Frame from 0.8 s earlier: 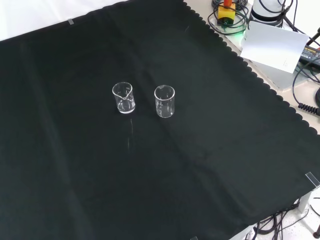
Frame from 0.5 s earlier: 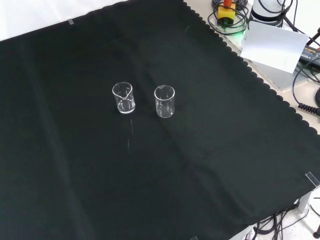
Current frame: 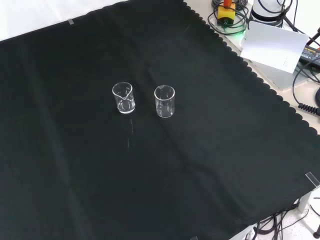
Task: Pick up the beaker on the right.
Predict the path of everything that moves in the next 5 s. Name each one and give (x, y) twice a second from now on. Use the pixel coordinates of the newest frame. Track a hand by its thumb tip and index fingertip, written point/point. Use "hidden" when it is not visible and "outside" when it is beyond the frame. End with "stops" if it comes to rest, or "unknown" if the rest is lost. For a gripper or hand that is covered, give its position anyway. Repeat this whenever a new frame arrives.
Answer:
white and black robot hand: outside outside outside outside outside (126, 36)/(90, 27) (125, 55)/(89, 50) (126, 71)/(90, 70) (131, 80)/(96, 83) (138, 84)/(104, 90) (139, 88)/(105, 93)

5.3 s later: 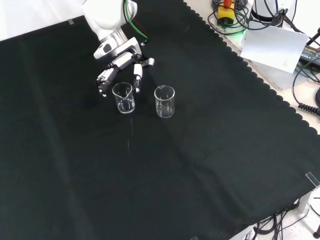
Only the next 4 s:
clear glass beaker with spout: (124, 98) (122, 98) (122, 99) (122, 99) (120, 99) (121, 97) (120, 87) (122, 71) (127, 62)
white and black robot hand: (137, 91)/(104, 95) (136, 94)/(103, 99) (137, 96)/(104, 102) (136, 98)/(104, 103) (134, 100)/(104, 103) (133, 99)/(107, 101) (133, 91)/(106, 90) (136, 75)/(107, 74) (142, 66)/(113, 66)

